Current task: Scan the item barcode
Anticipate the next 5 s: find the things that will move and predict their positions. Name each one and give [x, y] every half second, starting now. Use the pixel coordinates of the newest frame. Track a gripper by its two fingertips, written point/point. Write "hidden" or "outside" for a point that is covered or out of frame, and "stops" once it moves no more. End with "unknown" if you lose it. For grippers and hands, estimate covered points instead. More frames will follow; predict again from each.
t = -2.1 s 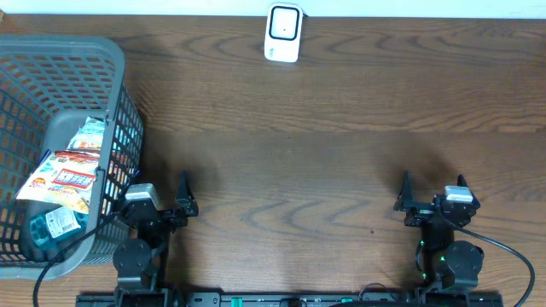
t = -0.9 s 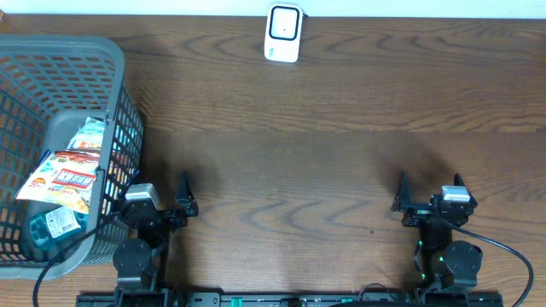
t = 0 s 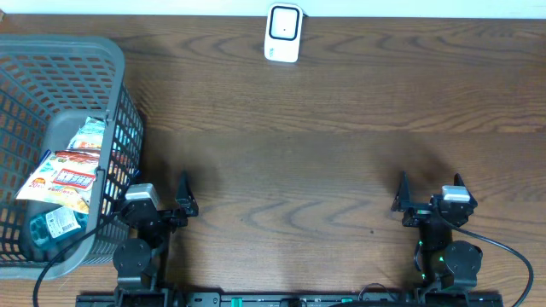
robot's left gripper: [138, 178]/[182, 173] [139, 178]/[183, 173] [156, 176]/[197, 176] [147, 157]/[190, 155] [135, 144]/[182, 136] [86, 133]/[129, 103] [26, 183]/[44, 130] [41, 196]/[56, 147] [56, 217]/[68, 174] [62, 221]/[77, 182] [61, 207]/[71, 181]

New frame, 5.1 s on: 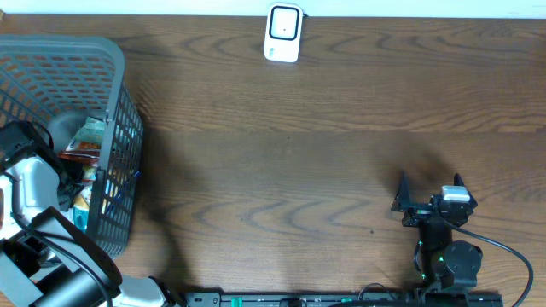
white and yellow snack bag: [75, 183] [73, 181] [69, 186] [68, 195] [69, 198] [70, 200] [63, 190] [53, 154] [151, 109] [270, 132] [274, 142]
red snack bar: [94, 159] [94, 159] [94, 167] [94, 172] [94, 173] [94, 173] [96, 172] [96, 170] hidden [96, 170] [96, 170]
robot's left gripper: [65, 200]/[71, 186] [71, 192]/[72, 191] [24, 168]/[24, 166] [4, 175]/[4, 173] [39, 213]/[47, 166] [67, 213]/[75, 181] [68, 191]/[68, 188] [3, 147]/[4, 143] [190, 101]/[192, 99] [278, 141]/[281, 140] [274, 154]/[290, 150]

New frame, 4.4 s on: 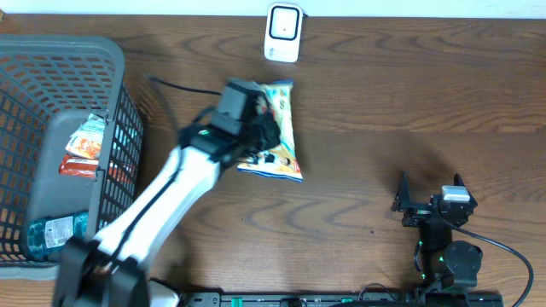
white and yellow snack bag: [269, 130] [273, 140] [277, 150] stops
robot's left gripper: [275, 133]/[277, 133] [279, 153]/[284, 152] [253, 153]/[289, 143] [130, 108]/[176, 89] [52, 161]/[96, 124] [52, 157]/[85, 115] [35, 235]/[42, 184] [63, 264]/[65, 219] [74, 265]/[75, 223] [77, 264]/[78, 224] [71, 253]/[71, 219]

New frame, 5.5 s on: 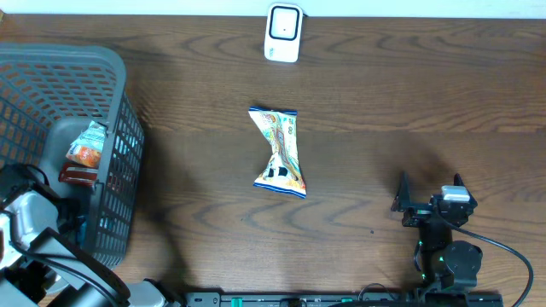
teal mouthwash bottle: [60, 234] [55, 223] [37, 180] [43, 141] [148, 110] [266, 113] [309, 137] [316, 149] stops
robot's left gripper: [70, 248]/[72, 221] [74, 231]/[77, 202] [36, 197]/[38, 165] [24, 158]/[27, 127] [151, 110]/[169, 92] [265, 114]/[291, 106] [302, 139]/[326, 136] [303, 150]/[327, 146] [303, 150]/[328, 146] [299, 145]/[335, 140] [266, 109]/[307, 103]

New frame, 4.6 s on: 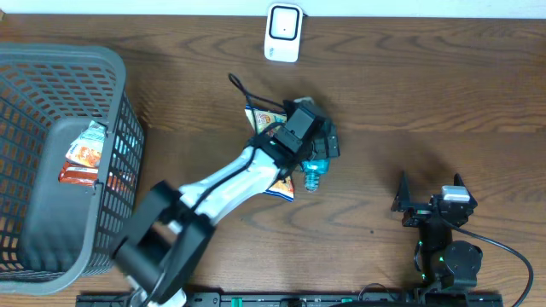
red snack bar: [96, 177] hidden hidden [96, 177] [96, 177] hidden hidden hidden [59, 169] [72, 155] [148, 141]
robot's left gripper: [300, 139]/[337, 135] [248, 101]/[290, 93] [151, 95]/[193, 72] [46, 150]/[77, 105] [51, 196]/[72, 153] [79, 207]/[101, 172] [103, 185]/[106, 180] [103, 201]/[104, 200] [54, 176]/[55, 174] [62, 152]/[63, 150] [150, 136]/[151, 135]

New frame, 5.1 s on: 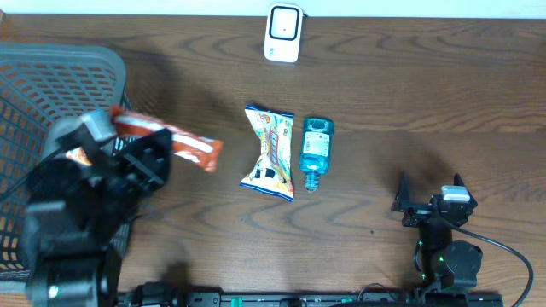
red snack bar: [166, 138] [290, 118] [343, 139] [348, 150] [353, 160] stops
robot's left gripper: [168, 131]/[169, 131] [291, 109]/[292, 109] [343, 133]/[344, 133] [342, 147]/[343, 147] [338, 150]/[349, 153] [334, 148]/[354, 154] [330, 147]/[356, 154] [312, 140]/[349, 150] [270, 127]/[311, 132] [214, 107]/[258, 105] [123, 88]/[171, 69]

